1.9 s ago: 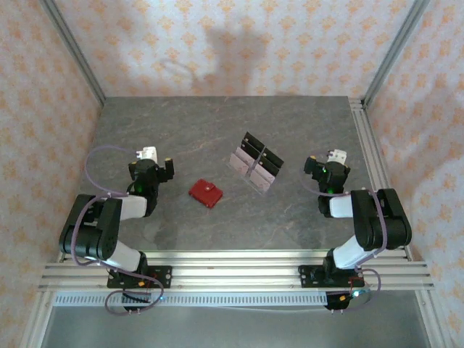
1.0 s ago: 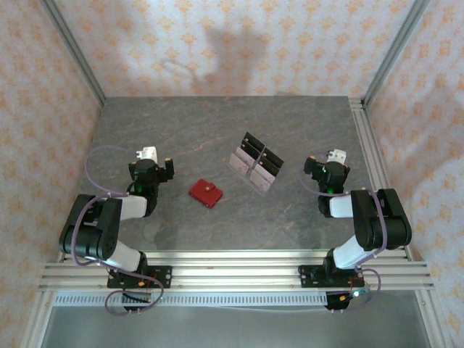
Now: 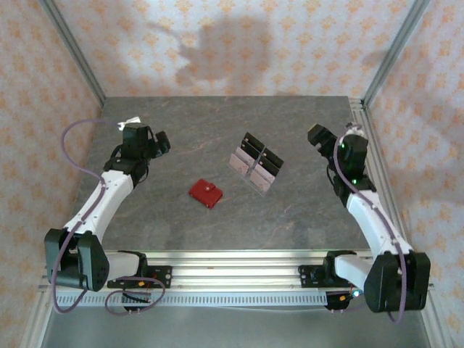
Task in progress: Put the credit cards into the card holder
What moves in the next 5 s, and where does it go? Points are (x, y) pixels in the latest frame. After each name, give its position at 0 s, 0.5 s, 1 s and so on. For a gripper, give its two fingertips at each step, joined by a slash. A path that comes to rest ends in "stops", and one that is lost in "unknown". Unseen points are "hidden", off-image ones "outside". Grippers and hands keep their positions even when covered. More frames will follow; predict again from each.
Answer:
red card holder wallet: (206, 194) (206, 194) (206, 194) (206, 194) (206, 193) (208, 191) (211, 190) (214, 189) (217, 186) (216, 182) (214, 181)
robot's left gripper: (135, 147)/(160, 138) (162, 171)/(186, 162) (152, 183)/(175, 170) (135, 179)/(157, 163) (137, 180)/(158, 164) (137, 180)/(159, 164) (143, 180)/(164, 165) (176, 183)/(196, 170) (187, 186)/(205, 174) (193, 181)/(209, 169) (202, 178)/(211, 171)
robot's right gripper: (315, 128)/(331, 140) (265, 163)/(282, 167) (210, 188)/(224, 183) (202, 192)/(213, 184) (205, 190)/(214, 183) (208, 188)/(213, 185) (212, 185)/(212, 185) (218, 184)/(218, 184) (223, 184)/(223, 184) (219, 180)/(219, 180) (216, 178)/(216, 178)

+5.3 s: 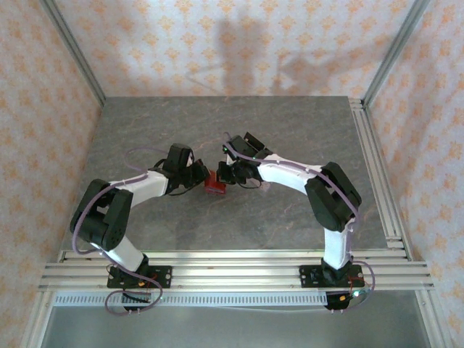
red card holder wallet: (215, 181) (210, 178) (209, 177) (209, 177) (211, 180) (214, 185) (215, 186) (216, 189) (217, 193) (217, 196) (214, 199)
robot's left gripper: (208, 174)/(208, 174) (202, 169)/(202, 169) (200, 166)/(201, 166) (201, 166)/(201, 166) (198, 167)/(202, 165) (185, 177)/(201, 171) (195, 177)/(211, 172) (197, 179)/(213, 174) (198, 182)/(214, 177) (192, 187)/(207, 183) (180, 198)/(196, 194)
robot's right gripper: (219, 179)/(219, 179) (230, 176)/(230, 176) (221, 174)/(230, 177) (220, 177)/(227, 179) (223, 178)/(223, 178) (224, 174)/(224, 174) (223, 175)/(223, 175) (223, 175)/(223, 175) (224, 176)/(224, 176) (239, 193)/(239, 193) (243, 195)/(243, 195)

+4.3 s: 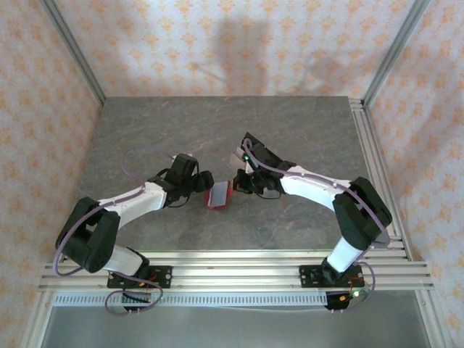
red card holder wallet: (218, 195) (215, 198) (212, 200) (212, 202) (215, 203) stops
robot's left gripper: (194, 184)/(209, 179) (184, 195)/(200, 191) (176, 200)/(192, 197) (176, 201)/(194, 198) (180, 200)/(198, 197) (178, 192)/(197, 189) (174, 180)/(197, 177) (174, 183)/(197, 182) (174, 195)/(195, 194) stops
robot's right gripper: (234, 187)/(234, 187) (243, 196)/(243, 196) (243, 196)/(243, 196) (243, 196)/(245, 196) (244, 198)/(252, 199) (242, 198)/(254, 201) (239, 182)/(253, 184) (229, 180)/(240, 182) (222, 190)/(232, 192) (219, 194)/(229, 195) (218, 196)/(228, 198)

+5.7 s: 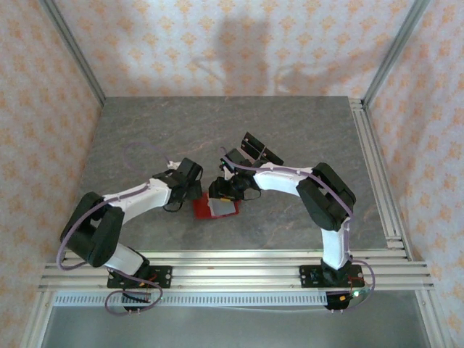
red card holder wallet: (215, 205) (215, 206) (214, 207) (212, 208) (212, 208) (212, 208) (212, 205) (217, 198) (223, 191) stops
robot's left gripper: (173, 193)/(194, 190) (169, 198)/(190, 194) (173, 206)/(189, 202) (177, 204)/(188, 201) (177, 203)/(188, 201) (178, 203)/(189, 201) (186, 185)/(198, 183) (187, 180)/(202, 177) (187, 180)/(205, 176) (187, 189)/(205, 187) (186, 192)/(202, 190)
robot's right gripper: (211, 197)/(221, 199) (209, 197)/(219, 199) (205, 199)/(214, 201) (201, 198)/(210, 201) (207, 191)/(218, 192) (221, 187)/(232, 185) (226, 190)/(234, 189) (240, 187)/(240, 187) (245, 184)/(251, 187) (233, 171)/(241, 173) (224, 183)/(232, 184)

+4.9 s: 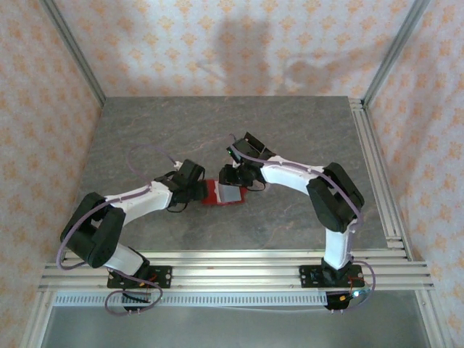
robot's left gripper: (186, 191)/(202, 189) (186, 194)/(202, 192) (186, 194)/(202, 193) (186, 194)/(202, 193) (185, 191)/(202, 189) (199, 192)/(215, 191) (203, 196)/(219, 196) (202, 196)/(217, 196) (203, 196)/(217, 196) (199, 193)/(215, 193) (182, 189)/(201, 187)
robot's right gripper: (222, 181)/(231, 182) (224, 184)/(234, 185) (220, 185)/(230, 186) (213, 185)/(223, 188) (212, 184)/(222, 187) (212, 184)/(221, 187) (212, 183)/(221, 187) (212, 183)/(221, 186) (218, 178)/(227, 182) (216, 182)/(225, 186) (200, 182)/(209, 185)

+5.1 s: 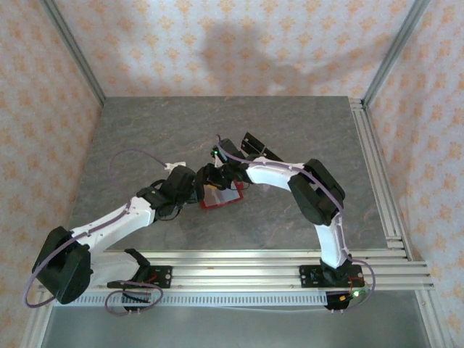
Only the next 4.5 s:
robot's left gripper: (179, 190)/(198, 187) (177, 192)/(196, 189) (185, 190)/(204, 187) (190, 194)/(209, 193) (186, 197)/(205, 197) (187, 196)/(205, 196) (189, 188)/(210, 186) (180, 188)/(205, 185) stops
robot's right gripper: (198, 183)/(207, 186) (197, 186)/(206, 189) (225, 171)/(236, 172) (236, 183)/(246, 182) (244, 184)/(244, 184) (248, 191)/(251, 191) (239, 166)/(249, 167) (253, 172)/(260, 170) (256, 176)/(263, 174) (258, 180)/(262, 178)

